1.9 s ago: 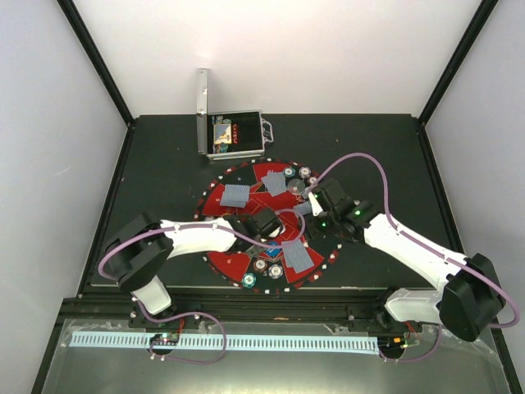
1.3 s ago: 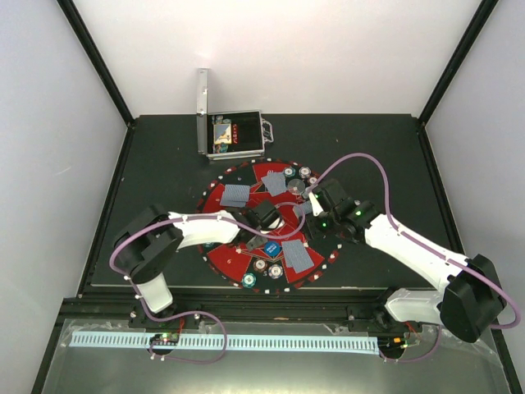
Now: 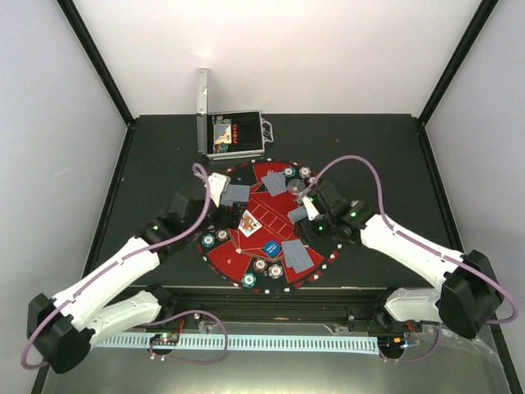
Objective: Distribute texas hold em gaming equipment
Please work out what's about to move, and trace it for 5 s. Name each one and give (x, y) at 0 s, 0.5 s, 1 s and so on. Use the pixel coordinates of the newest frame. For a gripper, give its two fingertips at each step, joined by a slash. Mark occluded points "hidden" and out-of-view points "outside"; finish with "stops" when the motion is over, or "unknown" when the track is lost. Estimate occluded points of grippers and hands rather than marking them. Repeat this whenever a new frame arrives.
deck of blue-backed cards: (299, 214) (279, 232) (273, 237) (272, 237) (272, 237) (274, 237) (277, 235) (286, 224) (289, 219) (292, 216) (293, 216)
red number playing card: hidden hidden (272, 237) (270, 237) (269, 237) (262, 232) (250, 225) (238, 213) (244, 213) (252, 214) hidden
left gripper: (240, 215)/(238, 224) (259, 218)/(255, 224) (269, 226)/(265, 231) (269, 228)/(266, 232) (266, 229)/(265, 232) (259, 224)/(258, 227) (247, 218)/(245, 220) (233, 210)/(232, 212) (240, 210)/(241, 212) (248, 211)/(250, 213) (252, 216)/(254, 218)
right gripper: (300, 213)/(304, 220) (280, 231)/(284, 238) (275, 235)/(278, 242) (274, 236)/(277, 243) (274, 236)/(277, 243) (276, 235)/(279, 243) (278, 233)/(282, 241) (286, 223)/(290, 231) (291, 219)/(294, 226) (294, 215)/(297, 222) (295, 215)/(298, 222)

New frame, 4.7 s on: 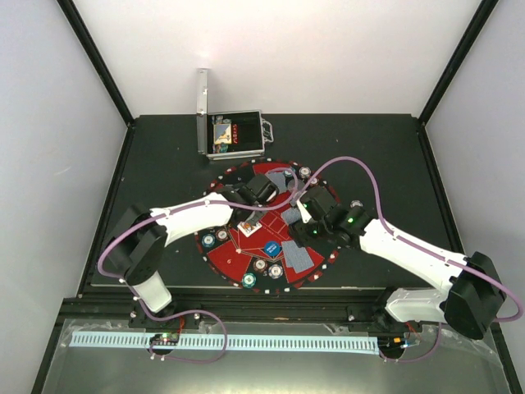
deck of blue-backed cards: (292, 216) (294, 216) (295, 216) (297, 217) (297, 217) (298, 217) (282, 237) (276, 242) stops
left gripper: (250, 213)/(252, 216) (254, 217)/(256, 220) (258, 219)/(259, 222) (258, 220)/(261, 223) (258, 219)/(262, 224) (246, 229)/(252, 233) (260, 215)/(257, 221) (273, 232)/(269, 238) (276, 236)/(272, 240) (274, 238)/(273, 240) (269, 236)/(268, 238)
right gripper: (294, 215)/(297, 222) (295, 215)/(299, 222) (297, 215)/(300, 222) (298, 216)/(301, 223) (298, 216)/(301, 223) (299, 217)/(302, 224) (284, 236)/(287, 243) (277, 241)/(281, 248) stops

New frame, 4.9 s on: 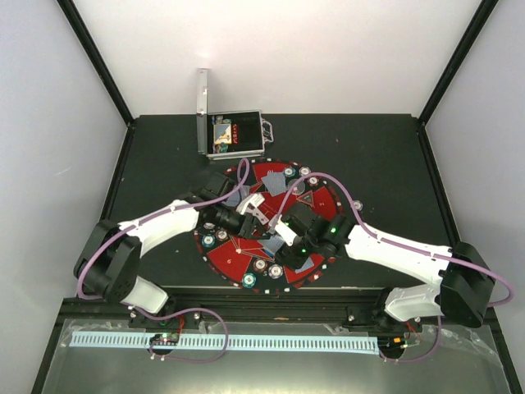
deck of blue-backed cards: (276, 243) (276, 243) (278, 241) (294, 223) (299, 219) (299, 219) (299, 219) (299, 219) (300, 220) (296, 224) (283, 236)
red number playing card: (272, 242) (267, 241) (257, 232) (249, 206) (255, 207) (260, 212) (265, 217) hidden hidden hidden (259, 213)
left gripper: (270, 236)/(268, 239) (265, 233)/(263, 236) (254, 226)/(252, 228) (245, 204)/(244, 206) (251, 205)/(252, 207) (255, 209)/(257, 212) (260, 213)/(261, 216) (262, 215)/(263, 217) (262, 215)/(266, 219) (262, 215)/(265, 220) (265, 216)/(262, 223)
right gripper: (277, 241)/(281, 249) (278, 241)/(281, 249) (280, 239)/(283, 246) (295, 221)/(298, 229) (300, 218)/(303, 226) (300, 218)/(304, 226) (300, 218)/(304, 226) (300, 218)/(304, 226) (301, 219)/(304, 227) (297, 223)/(300, 230) (285, 234)/(288, 242)

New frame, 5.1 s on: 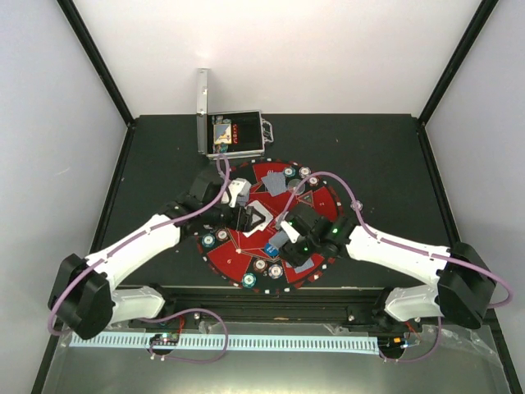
deck of blue-backed cards: (280, 239) (271, 243) (270, 244) (271, 244) (272, 245) (272, 245) (274, 243) (279, 239) (280, 235) (288, 225) (296, 223)
blue-backed playing card: hidden (269, 244) (268, 243) (266, 243) (264, 242) (259, 239) (259, 237) (254, 233) (249, 228) (248, 221) (259, 209)
left gripper: (266, 217)/(262, 223) (273, 233)/(268, 238) (271, 237)/(268, 241) (268, 237)/(266, 241) (265, 238)/(263, 241) (260, 235)/(259, 237) (260, 233)/(258, 236) (253, 228)/(251, 231) (247, 225)/(246, 227) (246, 216)/(245, 219) (256, 203)/(255, 206)
right gripper: (281, 237)/(285, 245) (273, 241)/(276, 249) (272, 242)/(275, 250) (273, 243)/(276, 250) (273, 243)/(276, 250) (273, 243)/(276, 250) (276, 241)/(279, 249) (280, 238)/(283, 246) (282, 234)/(285, 241) (289, 224)/(292, 232) (297, 222)/(300, 229)

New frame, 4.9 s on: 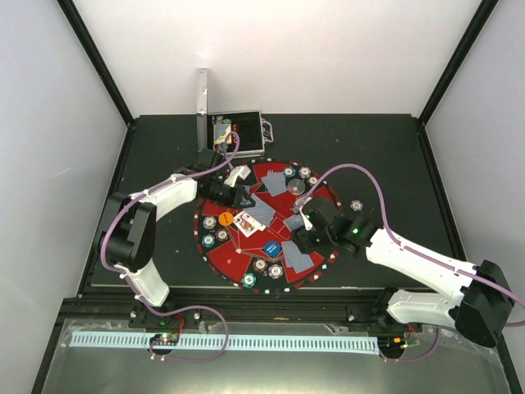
deck of blue-backed cards: (294, 222) (288, 231) (279, 240) (277, 240) stops
blue-backed playing card: (258, 209) (258, 213) (256, 218) (259, 222) (261, 225) (264, 228) (267, 230) (267, 231) (266, 230) stops
left gripper: (256, 203)/(254, 205) (254, 208)/(253, 210) (253, 212)/(251, 215) (256, 216)/(255, 219) (260, 220)/(258, 222) (264, 222)/(262, 225) (267, 223)/(265, 225) (267, 225)/(265, 227) (265, 226)/(263, 228) (263, 226)/(261, 228) (261, 226)/(259, 229)
right gripper: (295, 221)/(299, 228) (289, 230)/(293, 238) (280, 238)/(284, 246) (279, 239)/(282, 246) stops

